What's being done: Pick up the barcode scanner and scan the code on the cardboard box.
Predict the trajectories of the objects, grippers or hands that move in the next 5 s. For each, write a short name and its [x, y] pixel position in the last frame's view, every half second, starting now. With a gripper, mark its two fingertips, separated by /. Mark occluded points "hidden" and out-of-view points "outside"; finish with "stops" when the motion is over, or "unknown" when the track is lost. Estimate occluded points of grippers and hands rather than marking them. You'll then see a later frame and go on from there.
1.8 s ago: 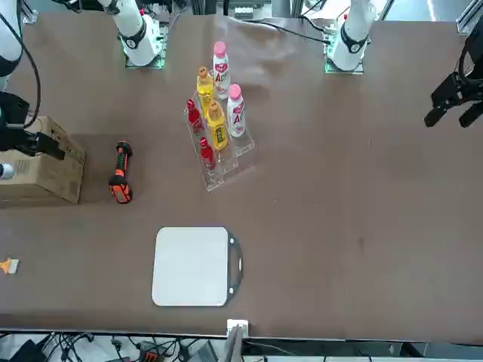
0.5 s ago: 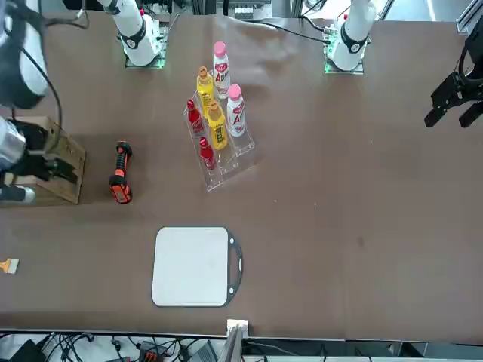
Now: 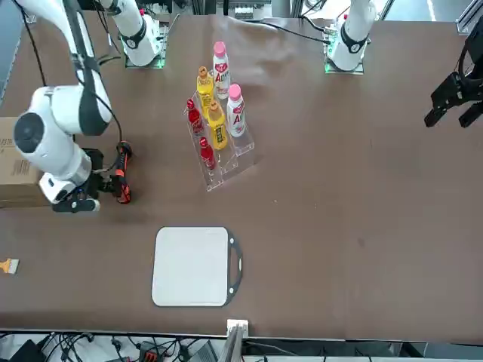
orange and black barcode scanner: [121, 173] [121, 173] [121, 173] [121, 173] [121, 173] [121, 173] [122, 173] [122, 173] [122, 173] [122, 173] [110, 167]
left gripper: [121, 195]/[121, 183] [115, 183]/[127, 179] [115, 176]/[129, 172] [117, 174]/[130, 171] [116, 175]/[128, 173] [117, 176]/[129, 175] [118, 176]/[131, 175] [119, 176]/[131, 175] [119, 176]/[130, 175] [120, 176]/[130, 176] [108, 170]/[118, 170]

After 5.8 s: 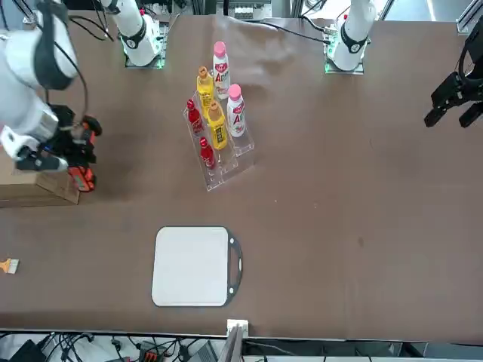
orange and black barcode scanner: [85, 154] [22, 121] [13, 128] [16, 145] [17, 149] [16, 145] [14, 143] [12, 145] [41, 152] [97, 178] [107, 181]
left gripper: [85, 160]/[95, 158] [24, 127]/[35, 125] [15, 134]/[25, 133] [19, 151]/[29, 150] [20, 155]/[30, 154] [19, 150]/[29, 149] [17, 148]/[28, 147] [14, 150]/[25, 149] [44, 158]/[54, 157] [98, 183]/[108, 183] [107, 185]/[117, 185]

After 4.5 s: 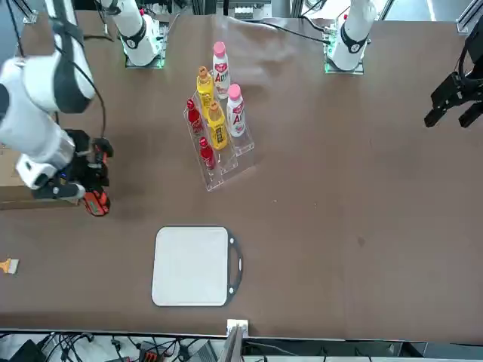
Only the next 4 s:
orange and black barcode scanner: [97, 178] [107, 181] [117, 184] [122, 186] [124, 188] stops
left gripper: [98, 183]/[108, 183] [107, 185]/[117, 185] [116, 187]/[126, 187] [121, 189]/[131, 188] [120, 192]/[132, 190] [120, 194]/[134, 191] [117, 190]/[122, 180] [91, 170]/[87, 155] [66, 151]/[61, 135]

